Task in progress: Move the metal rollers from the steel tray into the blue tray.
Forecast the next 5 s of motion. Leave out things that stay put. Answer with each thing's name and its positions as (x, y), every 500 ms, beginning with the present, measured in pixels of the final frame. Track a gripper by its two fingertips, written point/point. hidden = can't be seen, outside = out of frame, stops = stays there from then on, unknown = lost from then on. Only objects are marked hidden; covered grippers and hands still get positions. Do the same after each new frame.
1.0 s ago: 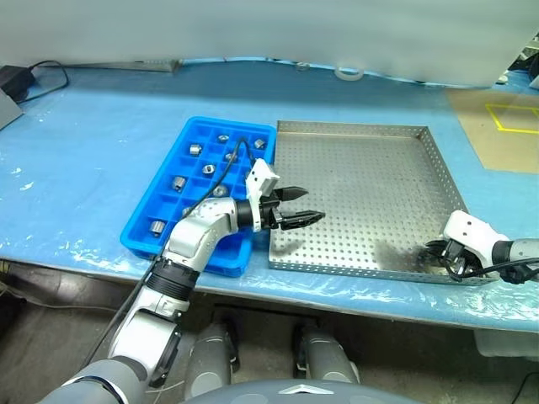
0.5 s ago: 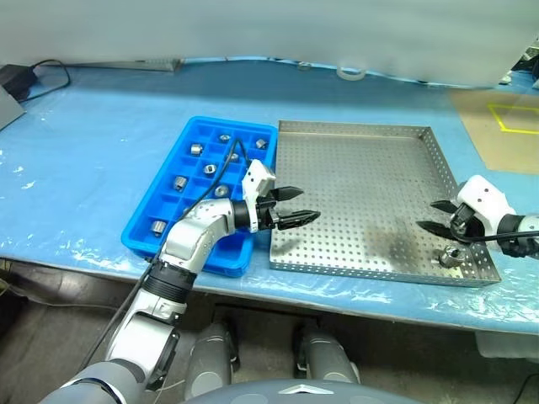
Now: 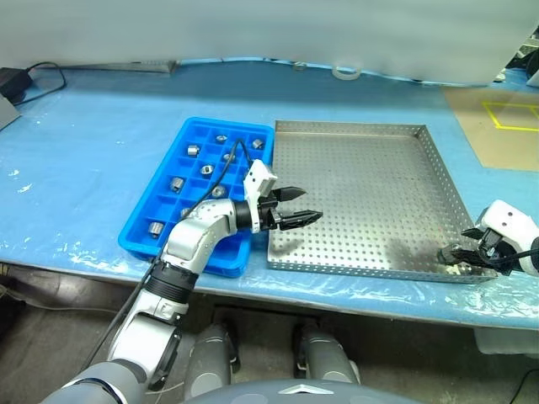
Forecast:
metal roller: (449, 255) (450, 256) (451, 257) (453, 258) (421, 216) (296, 187) (248, 194) (233, 210) (228, 218) (235, 226) (211, 233)
left gripper: (307, 192)/(323, 214) (306, 192)/(323, 214) (306, 193)/(323, 215) (305, 192)/(323, 214) (289, 181)/(307, 205) (220, 168)/(240, 191) (174, 186)/(202, 202) (148, 184)/(178, 199) (159, 178)/(188, 193) (174, 169)/(202, 183) (199, 111)/(228, 117)
right gripper: (461, 233)/(450, 252) (456, 236)/(444, 258) (452, 239)/(438, 264) (451, 247)/(440, 265) (414, 205)/(405, 221) (291, 178)/(287, 196) (240, 184)/(242, 203) (224, 202)/(228, 219) (227, 188)/(225, 207) (250, 143)/(241, 166) (328, 115)/(304, 125)

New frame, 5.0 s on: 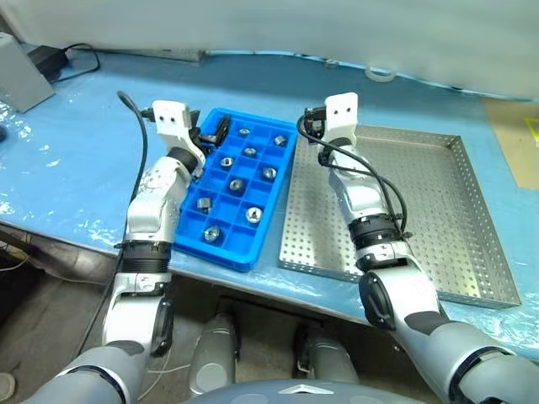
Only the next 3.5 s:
left gripper: (199, 111)/(228, 117) (226, 131)/(253, 136) (217, 150)/(247, 156) (214, 147)/(243, 152) (216, 139)/(244, 146) (227, 128)/(254, 136) (205, 126)/(233, 133) (219, 138)/(247, 146)
right gripper: (328, 115)/(304, 125) (384, 135)/(354, 136) (391, 146)/(359, 146) (383, 148)/(352, 148) (386, 146)/(356, 147) (398, 142)/(366, 141) (393, 150)/(362, 149) (391, 156)/(359, 155)

